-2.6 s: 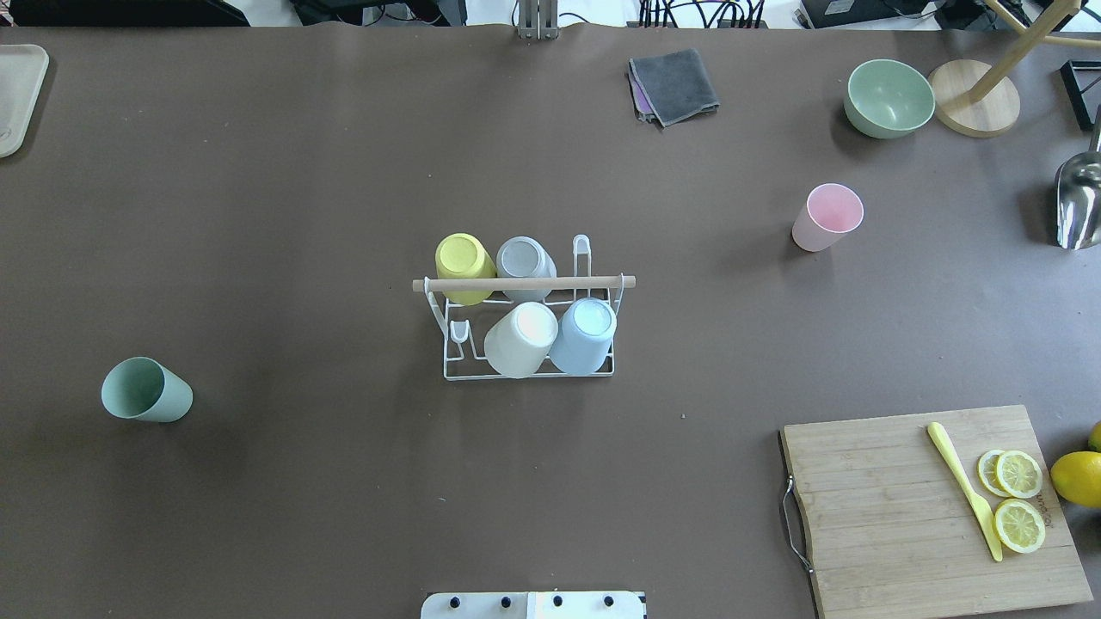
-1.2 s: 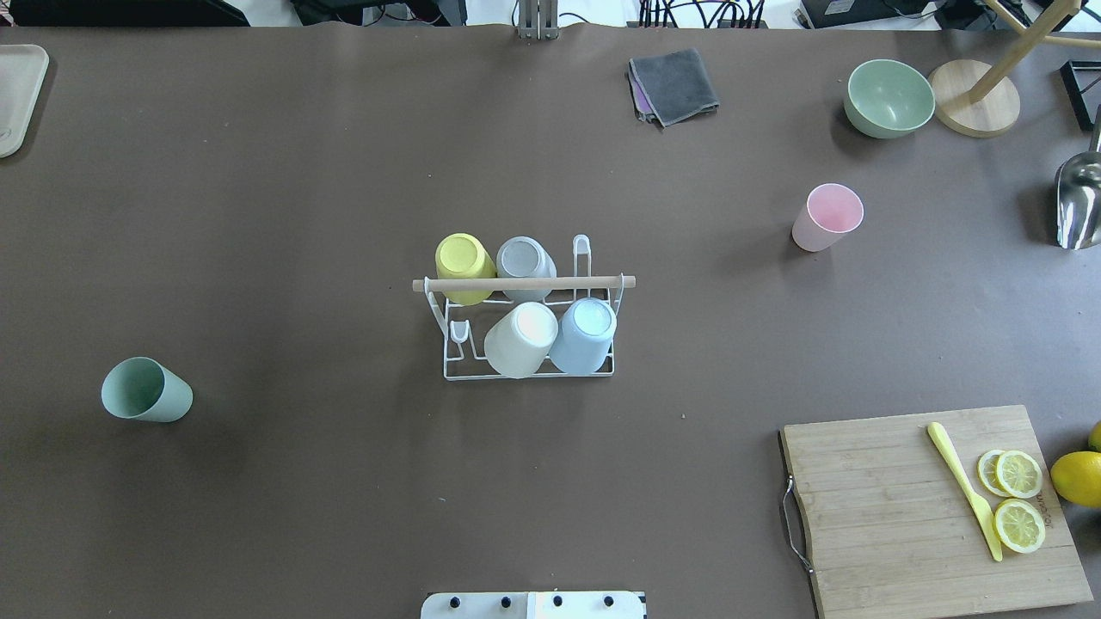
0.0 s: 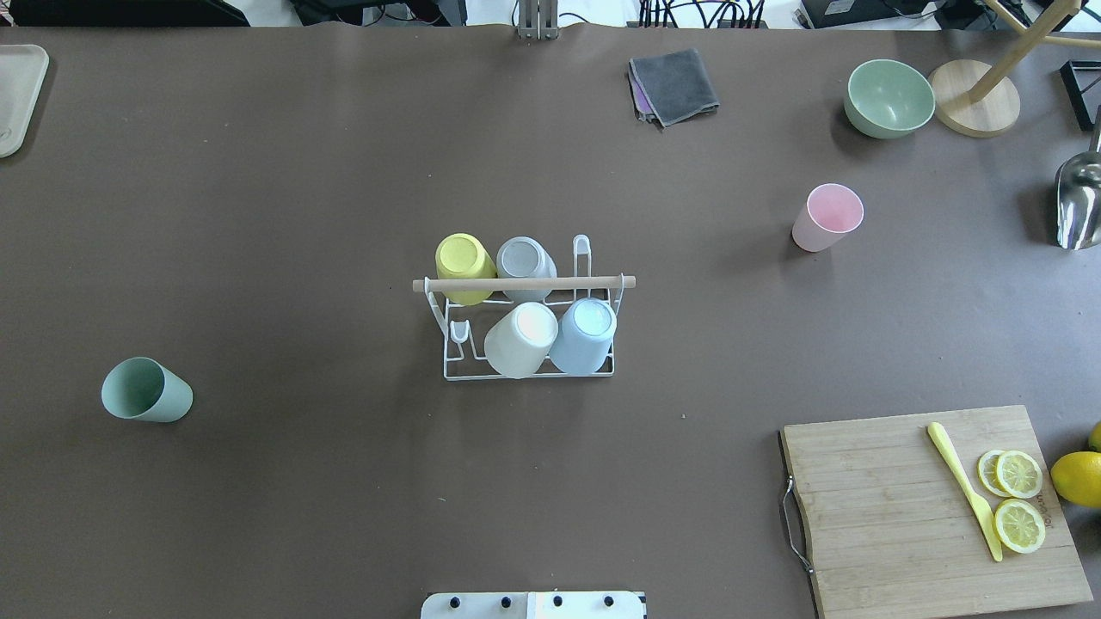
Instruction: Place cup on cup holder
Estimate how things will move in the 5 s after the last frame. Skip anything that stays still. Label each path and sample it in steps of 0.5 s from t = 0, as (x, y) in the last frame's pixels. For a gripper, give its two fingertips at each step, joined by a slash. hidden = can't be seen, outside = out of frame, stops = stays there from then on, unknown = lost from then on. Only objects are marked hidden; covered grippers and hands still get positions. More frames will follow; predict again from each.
robot's left gripper: outside outside outside outside (9, 191)/(74, 205) (108, 239)/(167, 250) (130, 270)/(189, 278) (141, 281)/(204, 287) (144, 306)/(206, 314) (118, 312)/(181, 322) (107, 327)/(170, 338)
robot's right gripper: outside outside outside (961, 158)/(1025, 152) (892, 137)/(952, 132) (852, 108)/(910, 101) (843, 107)/(900, 98) (819, 135)/(876, 124) (823, 152)/(879, 140) (807, 163)/(863, 153) (784, 189)/(839, 178)

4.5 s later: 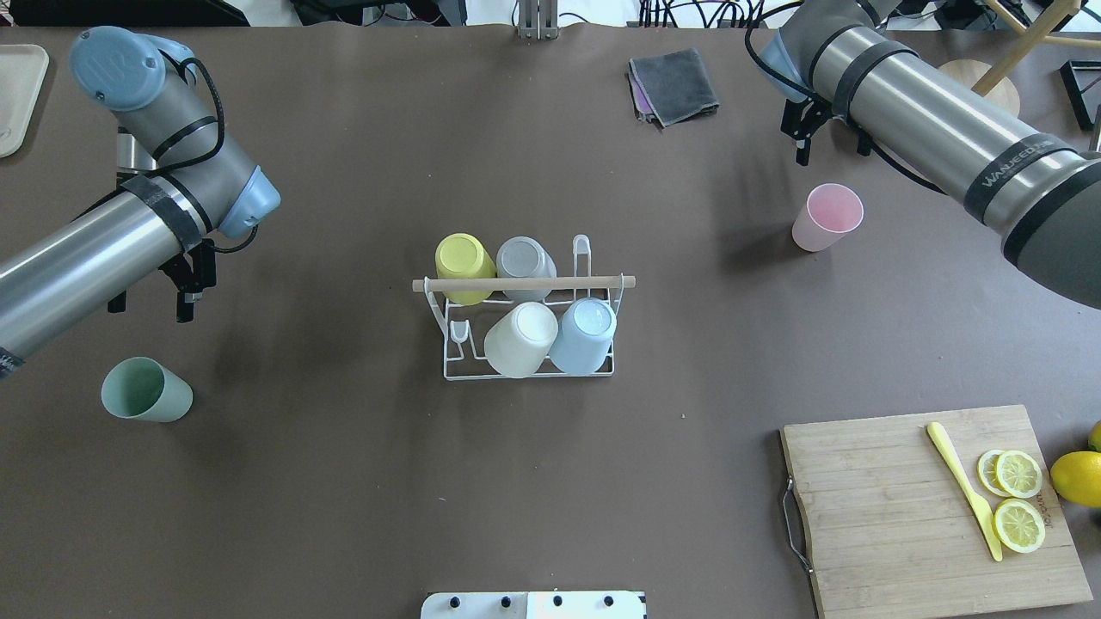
robot's left gripper: (118, 312)/(181, 322) (105, 330)/(168, 341) (110, 341)/(170, 354) (109, 367)/(168, 387) (94, 363)/(152, 388) (103, 359)/(161, 384) (111, 364)/(167, 390) (115, 370)/(170, 396) (121, 378)/(175, 405) (114, 378)/(168, 406) (115, 380)/(166, 406)
robot's right gripper: (804, 165)/(860, 155) (784, 192)/(838, 181) (797, 205)/(848, 191) (793, 211)/(844, 197) (790, 218)/(840, 204) (787, 225)/(836, 210) (785, 232)/(834, 216) (790, 239)/(839, 222) (792, 244)/(841, 224) (793, 242)/(839, 222) (801, 233)/(837, 217)

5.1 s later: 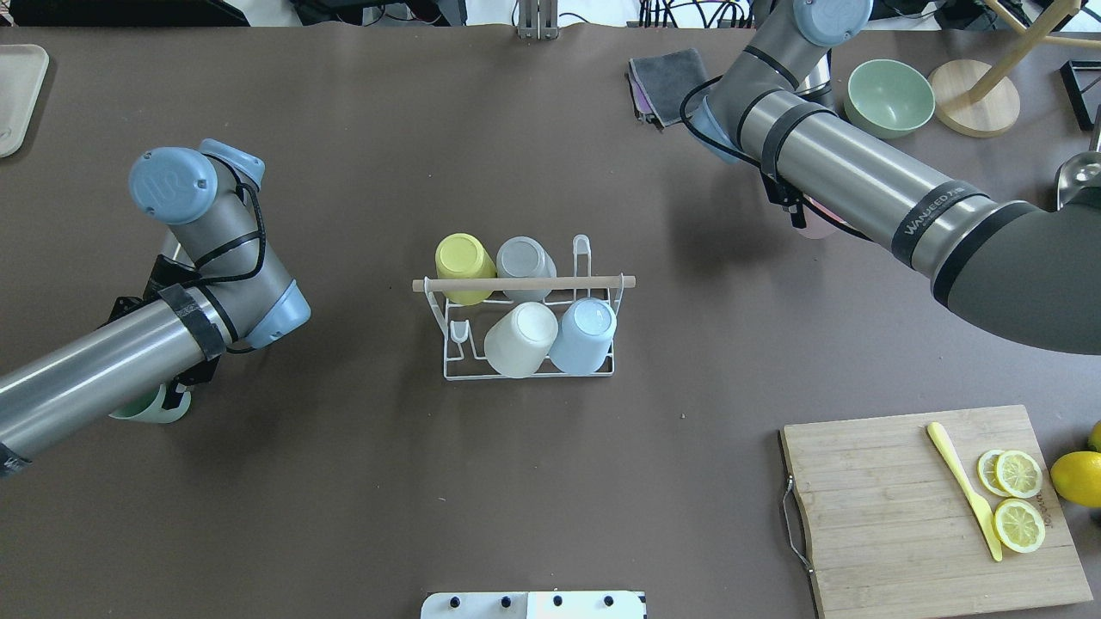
mint green cup: (146, 392) (144, 388) (133, 352) (155, 290) (194, 245) (213, 205) (209, 151) (223, 121) (297, 194) (361, 285) (387, 321)
pink cup: (826, 205) (833, 150) (855, 97) (875, 77) (872, 104) (859, 120) (859, 115) (859, 112) (853, 122) (854, 131) (863, 134)
robot's left gripper: (115, 380)/(165, 407) (122, 385)/(161, 406) (108, 342)/(146, 364) (123, 276)/(158, 301) (177, 224)/(209, 253) (186, 200)/(217, 233) (191, 137)/(227, 176) (199, 96)/(244, 138) (291, 188)/(334, 225) (349, 280)/(393, 314) (370, 311)/(418, 345)
robot's right gripper: (802, 228)/(839, 211) (802, 182)/(842, 166) (830, 105)/(878, 92) (839, 93)/(891, 84) (836, 120)/(885, 113) (819, 122)/(864, 120) (819, 114)/(860, 118) (823, 107)/(858, 111) (818, 121)/(846, 121) (819, 138)/(840, 135) (835, 134)/(851, 136)

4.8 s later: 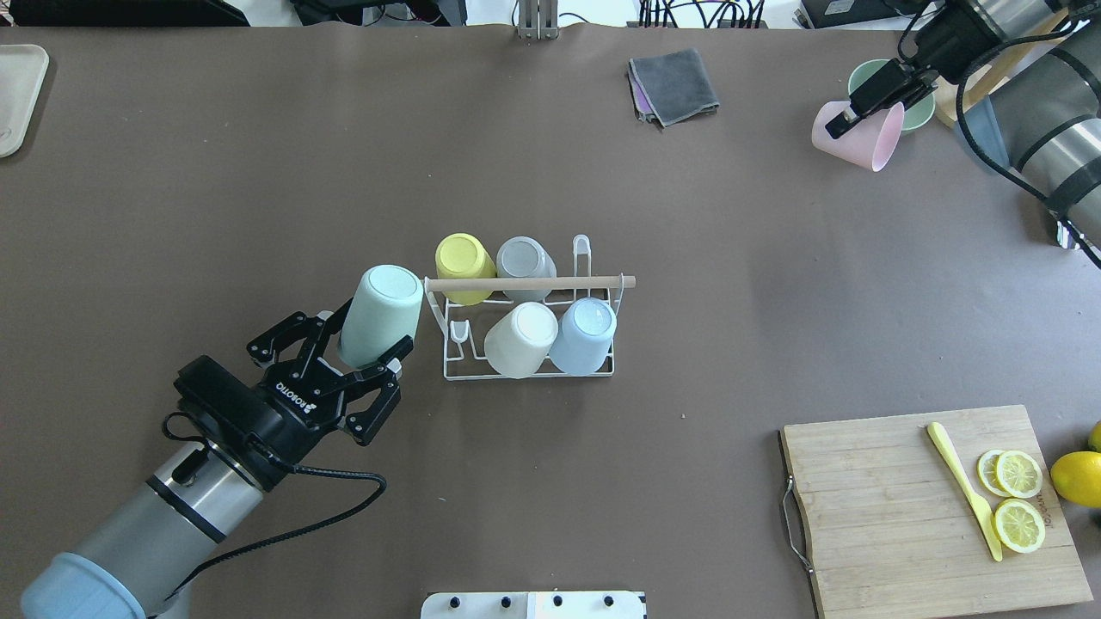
mint green cup: (380, 318) (400, 327) (414, 316) (423, 303) (431, 294) (437, 291) (450, 292) (454, 322) stops
pink cup: (858, 134) (871, 134) (885, 135) (893, 137) (896, 139) (896, 141) (891, 138) (890, 138) (856, 108) (804, 88) (751, 96)
robot's left gripper: (363, 304)/(410, 339) (379, 317)/(429, 349) (391, 304)/(443, 333) (402, 294)/(454, 322) (409, 282)/(460, 309) (414, 280)/(464, 305) (428, 283)/(478, 307) (417, 281)/(483, 311) (407, 274)/(479, 307) (348, 241)/(423, 280) (278, 147)/(352, 188)
robot's right gripper: (829, 135)/(846, 135) (843, 134)/(857, 137) (857, 134)/(866, 142) (868, 131)/(871, 143) (879, 136)/(876, 148) (877, 140)/(871, 145) (872, 138)/(867, 140) (871, 137)/(866, 141) (831, 103)/(837, 103) (773, 100)/(791, 91) (717, 107)/(741, 84)

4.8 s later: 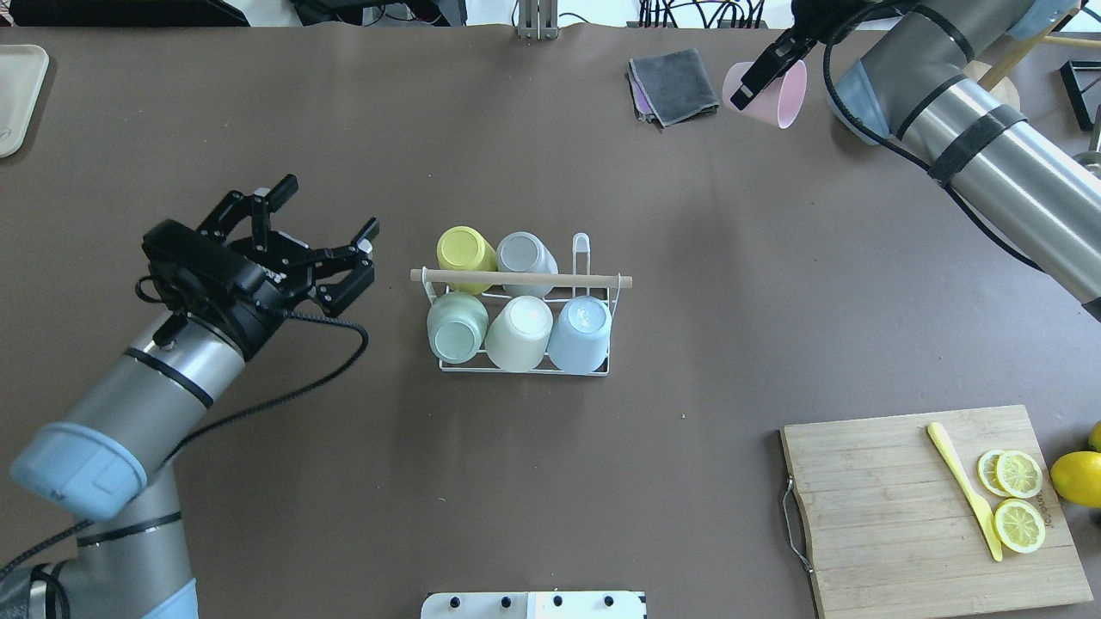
pink cup: (766, 91) (724, 104) (701, 125) (685, 154) (656, 150) (644, 136) (626, 142) (605, 130) (578, 158) (565, 188) (572, 205)
robot's left gripper: (304, 184)/(379, 225) (227, 103)/(298, 141) (76, 82)/(148, 107) outside outside outside outside outside outside stops
robot's right gripper: (737, 105)/(760, 87) (686, 113)/(710, 89) (677, 138)/(699, 118) (660, 164)/(677, 150) (638, 150)/(651, 139) (625, 136)/(633, 119) (606, 148)/(617, 118) (585, 139)/(599, 102) (553, 161)/(569, 124) (542, 205)/(555, 165) (552, 218)/(563, 177)

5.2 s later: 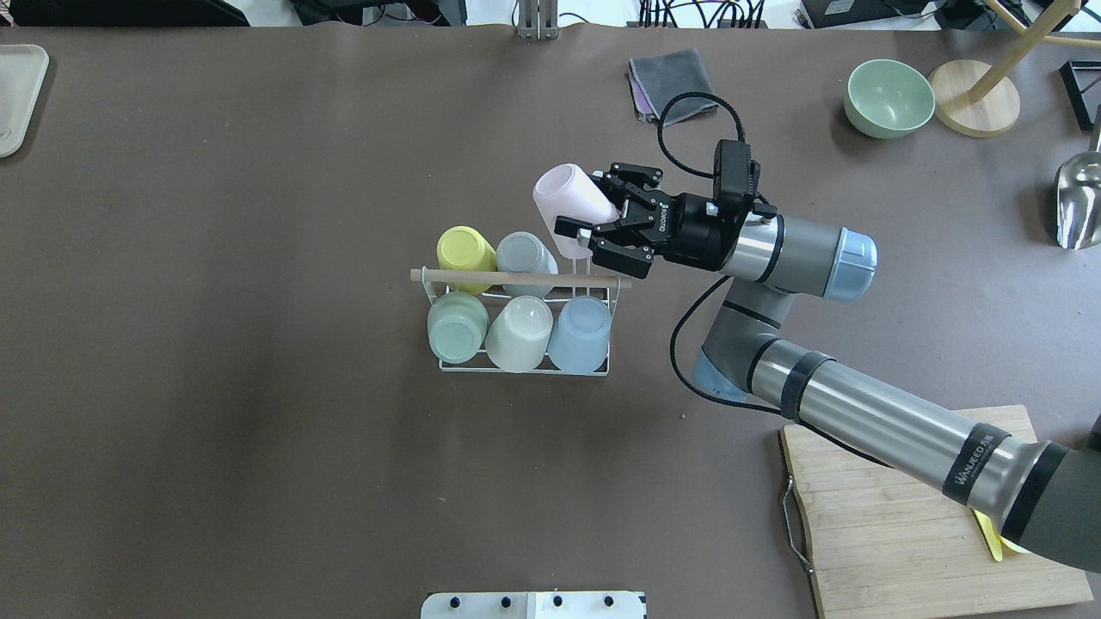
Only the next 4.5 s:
pink cup: (575, 210) (578, 214) (579, 217) (575, 220) (573, 228) (571, 232) (579, 221) stops

